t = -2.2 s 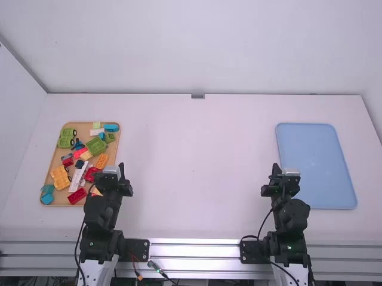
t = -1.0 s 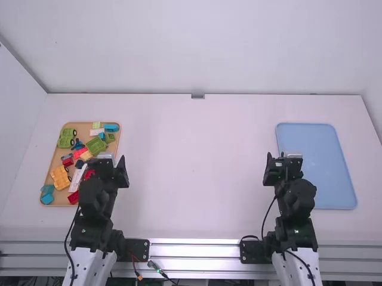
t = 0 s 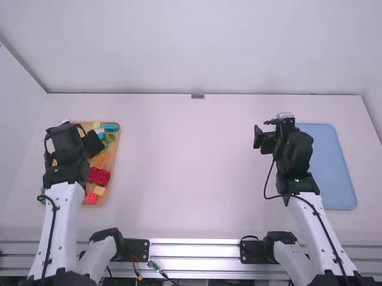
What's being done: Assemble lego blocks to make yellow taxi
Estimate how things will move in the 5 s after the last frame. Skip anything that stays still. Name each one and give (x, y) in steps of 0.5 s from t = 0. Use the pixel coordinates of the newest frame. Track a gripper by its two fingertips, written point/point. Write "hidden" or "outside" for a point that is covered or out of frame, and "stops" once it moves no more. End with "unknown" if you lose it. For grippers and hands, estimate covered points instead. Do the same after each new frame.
yellow wheeled car base: hidden hidden (61, 178) (61, 178) (61, 178) (62, 179) (62, 177) (103, 156) (151, 140) (184, 162) (195, 169)
robot's left gripper: (69, 151)/(93, 137) (57, 161)/(80, 143) (35, 183)/(59, 164) (49, 183)/(68, 172) (52, 184)/(71, 175) (55, 186)/(74, 177) (59, 186)/(73, 179) (61, 161)/(75, 154) (154, 143)/(163, 155) (183, 160)/(185, 174) (193, 161)/(193, 174)
robot's right gripper: (256, 126)/(281, 123) (256, 122)/(284, 120) (257, 118)/(285, 117) (257, 118)/(285, 116) (257, 118)/(285, 116) (257, 118)/(285, 116) (257, 118)/(285, 117) (257, 118)/(284, 117) (257, 119)/(284, 118) (258, 122)/(286, 120) (259, 122)/(287, 120)

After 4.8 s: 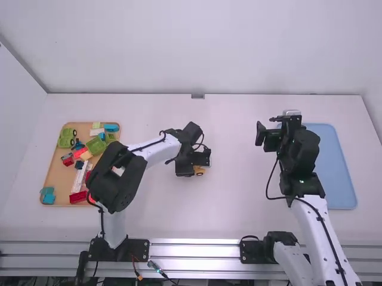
robot's left gripper: (188, 162)/(189, 175) (192, 164)/(192, 178) (192, 161)/(192, 183) (174, 141)/(180, 163) (93, 140)/(118, 139) (80, 172)/(100, 154) (81, 189)/(97, 167) (87, 193)/(101, 171) (97, 196)/(105, 183) (95, 202)/(105, 187) (92, 201)/(102, 185)
robot's right gripper: (259, 122)/(287, 121) (258, 122)/(287, 120) (259, 122)/(287, 120) (259, 121)/(287, 119) (259, 121)/(287, 119) (257, 120)/(286, 117) (256, 120)/(285, 117) (250, 118)/(278, 113) (247, 117)/(276, 111) stops

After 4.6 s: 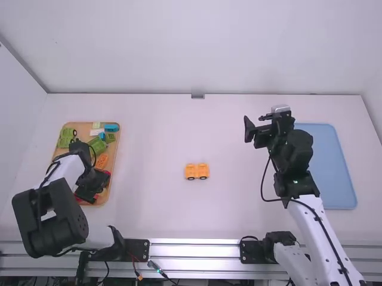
robot's left gripper: (94, 202)/(104, 188) (93, 202)/(102, 187) (95, 200)/(102, 187) (98, 201)/(105, 189) (99, 198)/(104, 191) (98, 195)/(101, 188) (106, 193)/(107, 187) (135, 175)/(137, 168) (155, 173)/(156, 166) (166, 171)/(167, 165) (166, 175)/(167, 168)

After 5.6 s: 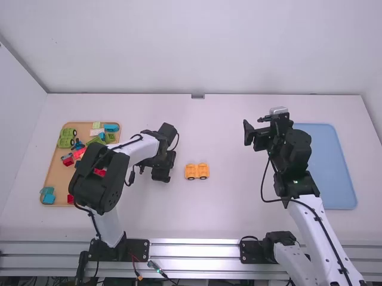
robot's left gripper: (166, 182)/(170, 165) (162, 157)/(179, 140) (161, 130)/(181, 142) (166, 138)/(165, 159) (157, 145)/(152, 169) (161, 155)/(157, 179) (165, 151)/(163, 174) (171, 161)/(168, 183) (171, 161)/(168, 183) (171, 164)/(168, 184) (169, 169)/(168, 178)
robot's right gripper: (245, 121)/(273, 115) (245, 121)/(273, 115) (245, 121)/(273, 115) (245, 121)/(272, 115) (240, 126)/(267, 119) (219, 152)/(234, 132) (214, 166)/(221, 142) (214, 169)/(219, 145) (209, 174)/(212, 149) stops

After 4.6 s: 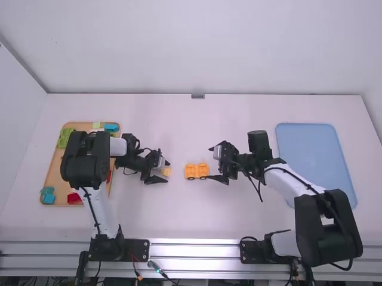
small yellow brick: (165, 172) (165, 172) (165, 172) (166, 171) (166, 171) (167, 169) (169, 166) (171, 164) stops
robot's left gripper: (170, 165)/(168, 181) (169, 170)/(168, 177) (169, 169)/(168, 176) (170, 170)/(169, 178) (170, 170)/(169, 176) (171, 169)/(170, 175) (172, 165)/(172, 171) (176, 162)/(176, 168) (177, 157)/(177, 178) (175, 159)/(175, 175) (176, 160)/(176, 171)
robot's right gripper: (206, 175)/(209, 150) (208, 175)/(211, 151) (209, 179)/(211, 154) (202, 184)/(203, 161) (195, 181)/(196, 159) stops

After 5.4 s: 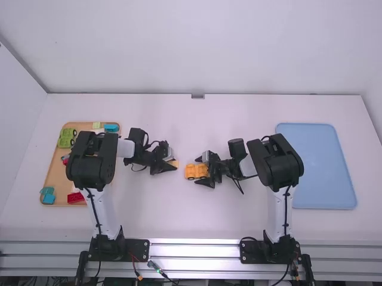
small yellow brick: (173, 164) (173, 167) (179, 169) (185, 169) (188, 169) (191, 169) stops
robot's left gripper: (176, 162)/(176, 169) (173, 163)/(174, 169) (185, 166)/(186, 173) (191, 165)/(191, 172) (195, 168)/(195, 175) (196, 167)/(196, 173) (195, 166)/(195, 173) (195, 161)/(195, 177) (192, 156)/(193, 173) (193, 165)/(193, 165) (192, 168)/(192, 168)

